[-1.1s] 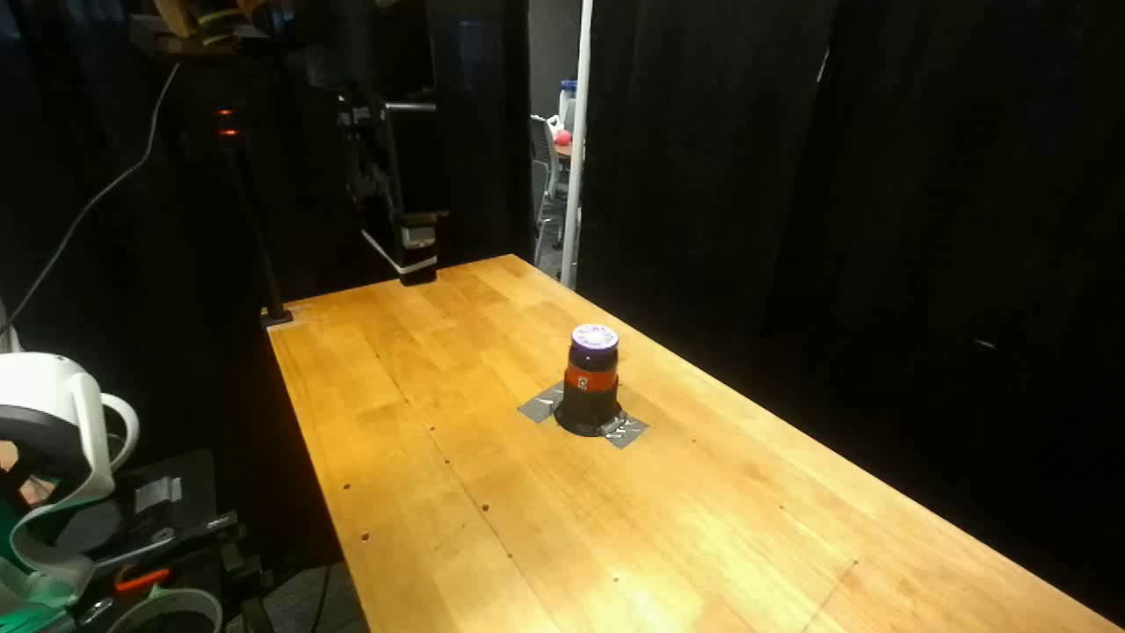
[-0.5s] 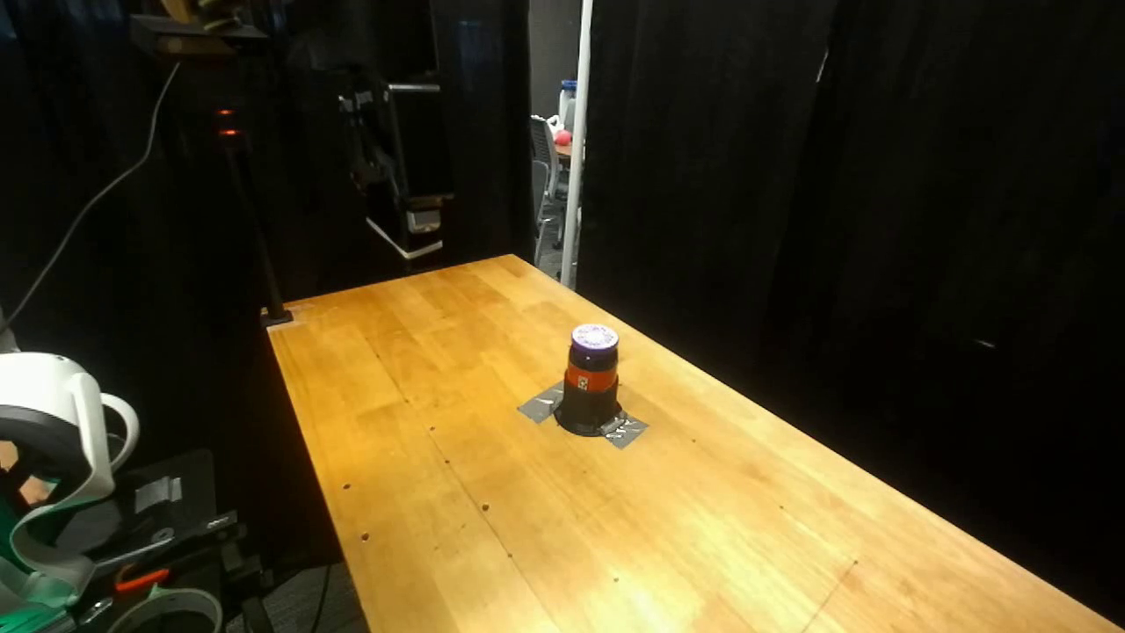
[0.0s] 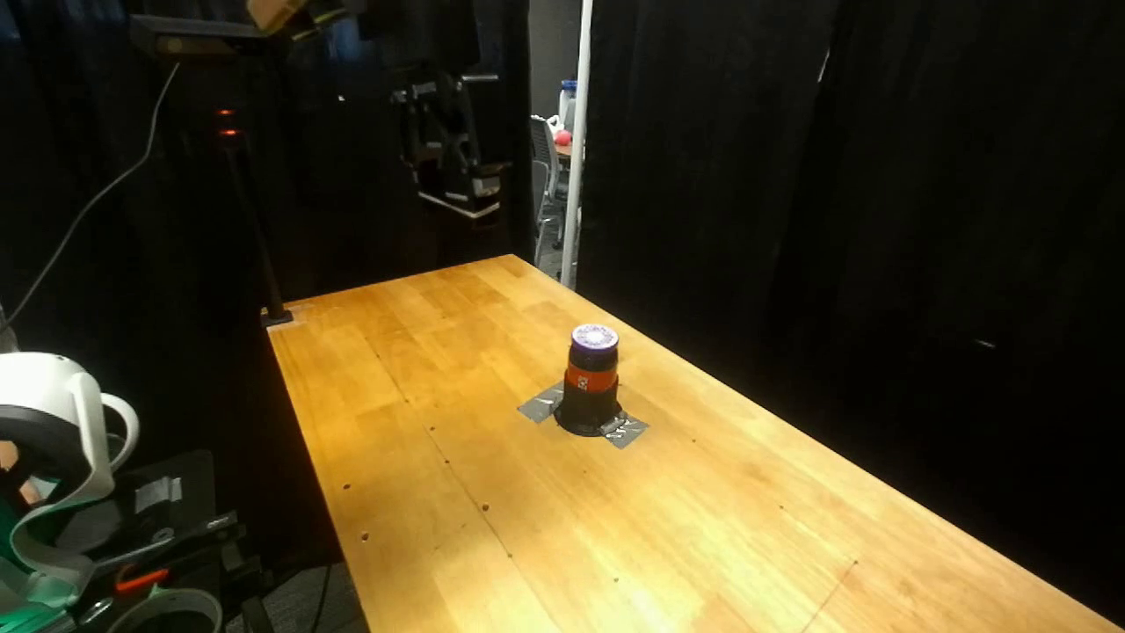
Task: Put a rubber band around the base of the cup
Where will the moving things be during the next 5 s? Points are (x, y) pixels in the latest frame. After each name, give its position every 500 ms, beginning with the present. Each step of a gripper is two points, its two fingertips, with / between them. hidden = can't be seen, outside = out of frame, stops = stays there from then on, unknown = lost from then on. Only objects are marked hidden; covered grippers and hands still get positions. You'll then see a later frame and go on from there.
rubber band: (459, 206) (550, 219) (604, 273) (625, 321) (612, 339) (603, 343) (578, 362) (575, 388) (582, 373) (572, 361) (545, 344)
gripper: (488, 227)/(440, 215) (583, 224)/(535, 216) (630, 290)/(585, 274) (647, 338)/(603, 319) (634, 363)/(592, 340) (625, 368)/(584, 341) (595, 390)/(560, 355) (584, 411)/(562, 383) (580, 397)/(577, 393) (582, 387)/(580, 384) (558, 341)/(556, 339)

